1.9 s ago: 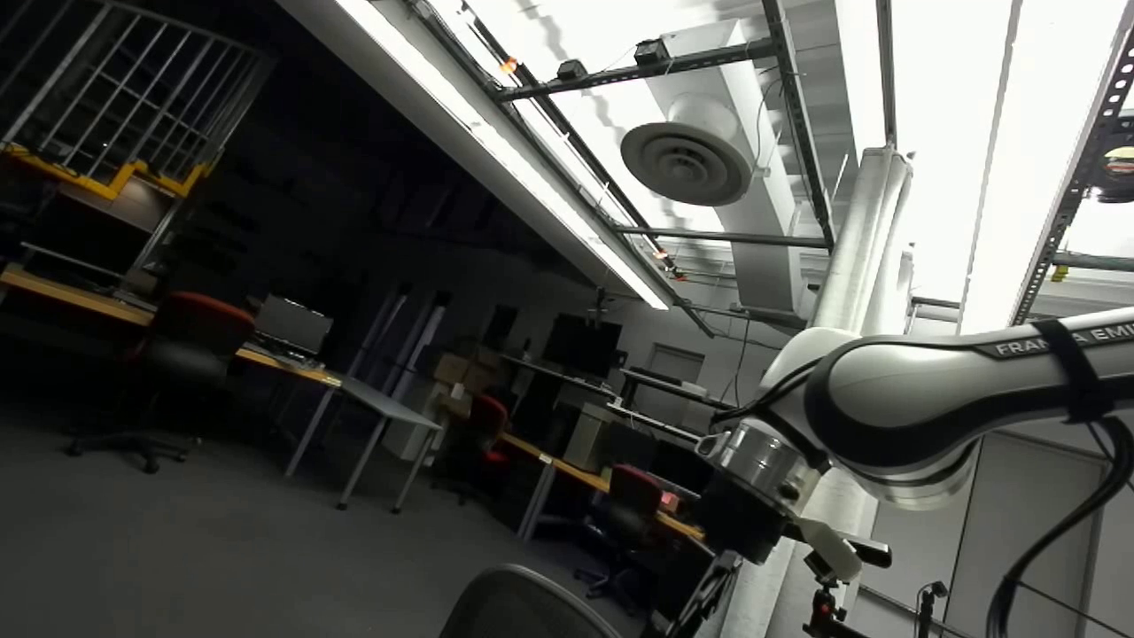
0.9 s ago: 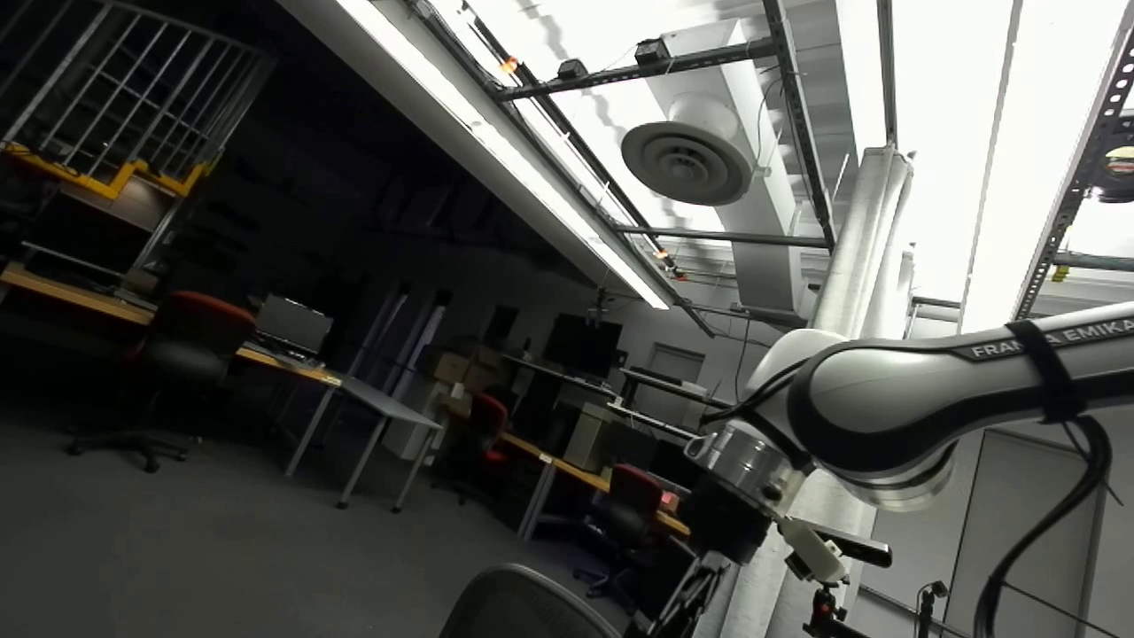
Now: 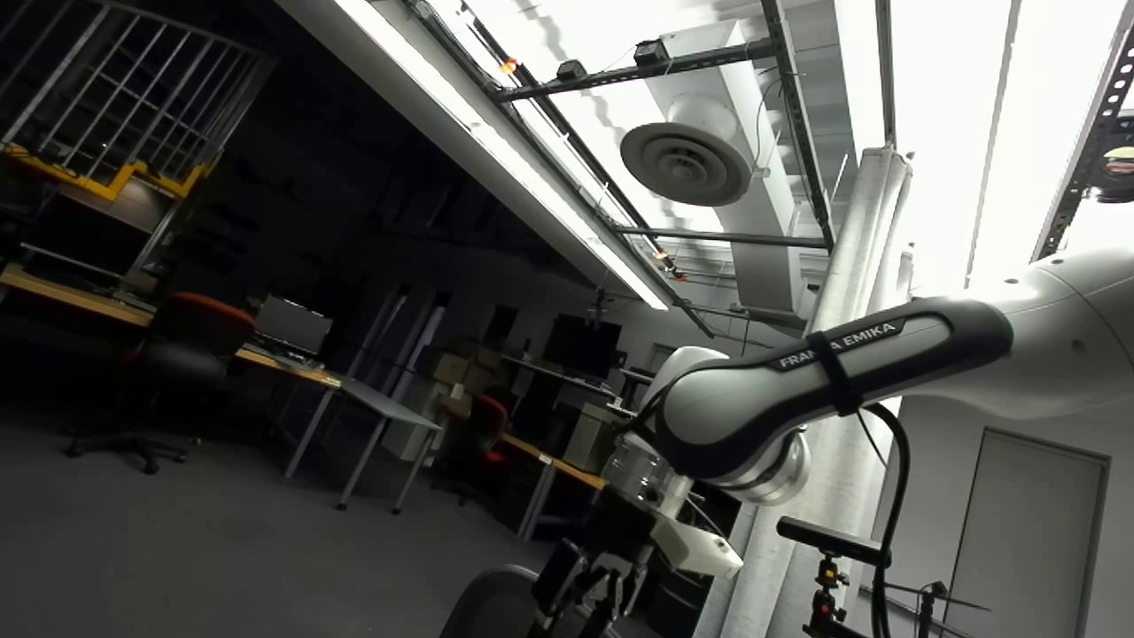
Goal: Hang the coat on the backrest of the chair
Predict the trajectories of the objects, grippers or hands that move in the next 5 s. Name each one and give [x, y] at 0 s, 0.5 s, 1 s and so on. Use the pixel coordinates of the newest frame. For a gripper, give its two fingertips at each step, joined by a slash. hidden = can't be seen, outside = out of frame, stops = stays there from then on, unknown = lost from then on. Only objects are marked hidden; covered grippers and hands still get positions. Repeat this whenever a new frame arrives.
gripper: outside outside outside outside outside outside outside outside outside outside [470, 575]/[466, 573]

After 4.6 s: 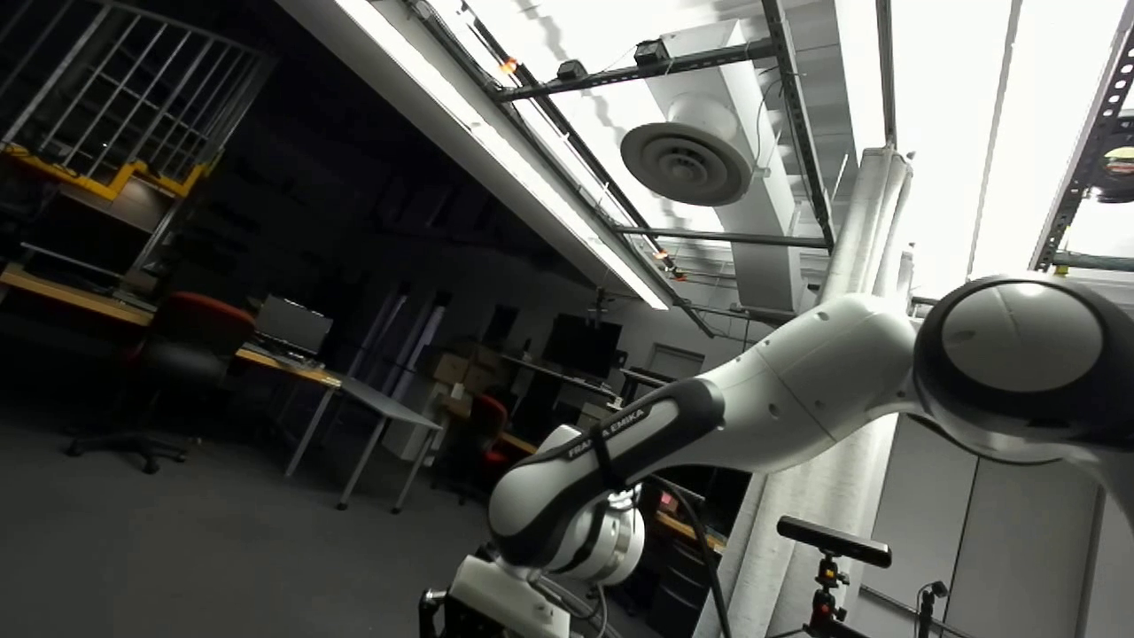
navy blue coat with grey lining: hidden [464, 608] [478, 577] [493, 544] [525, 523] [573, 513] [609, 551] [617, 591] [629, 587] [643, 554] [670, 537]
gripper: outside [481, 553]/[477, 551] [531, 464]/[528, 461] [561, 386]/[558, 383] [613, 327]/[611, 325] [679, 323]/[676, 321] [712, 404]/[709, 402] [714, 535]/[711, 532] [720, 508]/[717, 505] [743, 420]/[740, 417] [789, 391]/[787, 388]

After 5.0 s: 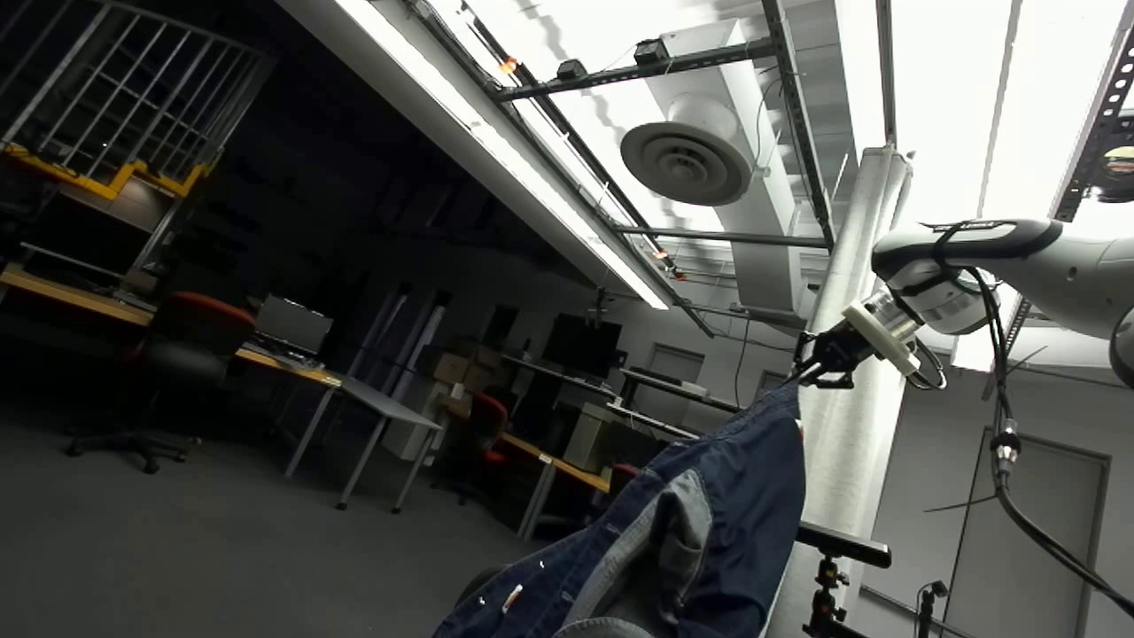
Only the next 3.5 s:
navy blue coat with grey lining: [670, 537] [590, 594] [566, 612] stops
gripper: [789, 391]/[787, 388] [785, 434]/[770, 420] [778, 454]/[740, 429] [734, 445]/[697, 419] [674, 480]/[634, 459] [638, 551]/[593, 533] [611, 586]/[565, 581] [605, 601]/[558, 600]

